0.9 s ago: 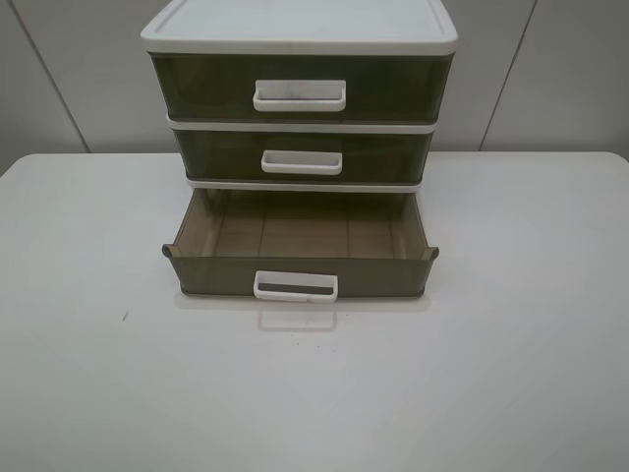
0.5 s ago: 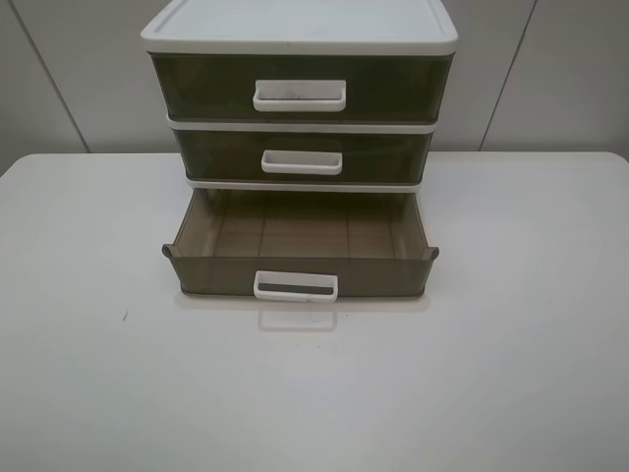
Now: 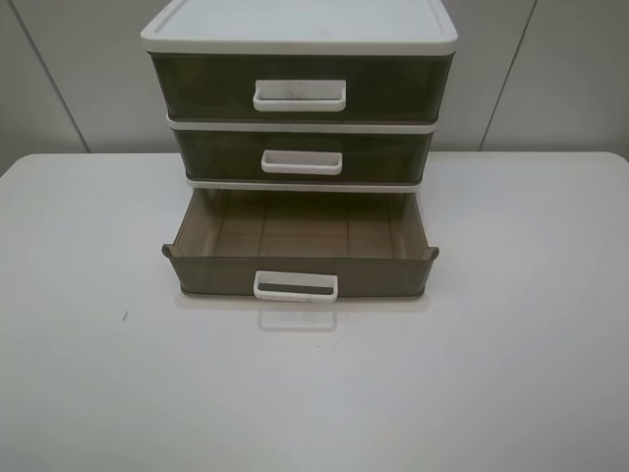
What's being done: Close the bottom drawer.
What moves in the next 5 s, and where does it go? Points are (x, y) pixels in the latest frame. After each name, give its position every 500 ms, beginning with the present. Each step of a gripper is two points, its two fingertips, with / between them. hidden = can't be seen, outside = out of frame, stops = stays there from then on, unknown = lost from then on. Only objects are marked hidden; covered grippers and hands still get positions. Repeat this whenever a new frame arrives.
black robot gripper: outside outside outside (495, 219)/(498, 202) (383, 253)/(381, 237) (337, 260)/(335, 246) (307, 272)/(305, 261) (305, 268)/(304, 257) (307, 274)/(307, 263) (308, 276)/(309, 266) (302, 262)/(304, 253)

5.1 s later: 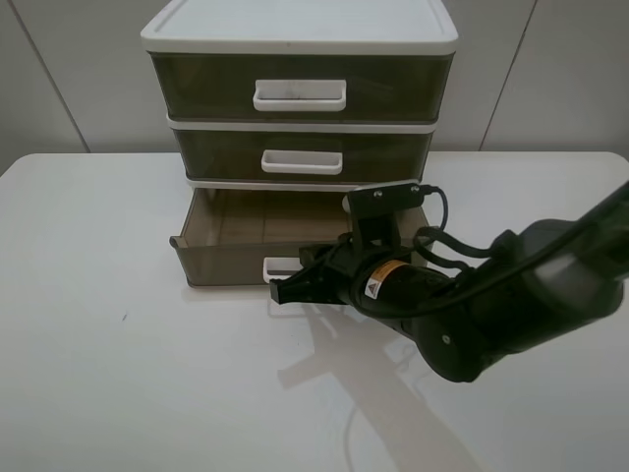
translucent olive drawer with white handle: (304, 231) (305, 224) (304, 212) (300, 201) (302, 195) (304, 190) stops
black robot gripper: (301, 259)/(303, 250) (296, 254)/(300, 247) (305, 240)/(309, 233) (297, 228)/(302, 221) (303, 220)/(308, 213) (312, 212)/(317, 205) (348, 204)/(354, 194) (444, 190)/(452, 173) (541, 176)/(550, 152) (602, 167)/(613, 139) outside

